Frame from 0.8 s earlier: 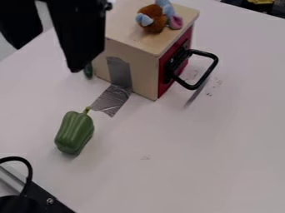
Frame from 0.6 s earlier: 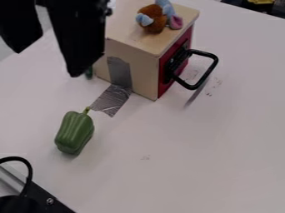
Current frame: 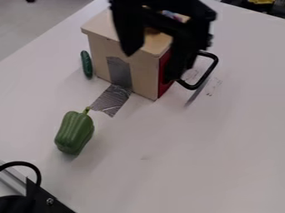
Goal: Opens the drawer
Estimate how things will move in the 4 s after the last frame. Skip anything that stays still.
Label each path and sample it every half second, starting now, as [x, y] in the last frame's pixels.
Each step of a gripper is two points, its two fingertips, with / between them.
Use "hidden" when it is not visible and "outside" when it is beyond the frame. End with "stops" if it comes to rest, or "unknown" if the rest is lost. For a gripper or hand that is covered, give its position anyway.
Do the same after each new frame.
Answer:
wooden drawer with red front and black handle: [145, 49] [145, 49] [145, 49] [155, 53] [165, 56] [175, 60] [183, 63] [197, 68] [203, 71]
black robot gripper: [129, 55]/[171, 80] [172, 62]/[210, 85] [195, 69]/[224, 90] [206, 80]/[228, 96] [217, 92]/[231, 103] [229, 102]/[237, 109] [238, 103]/[246, 110] [253, 106]/[263, 114] [260, 90]/[279, 106]

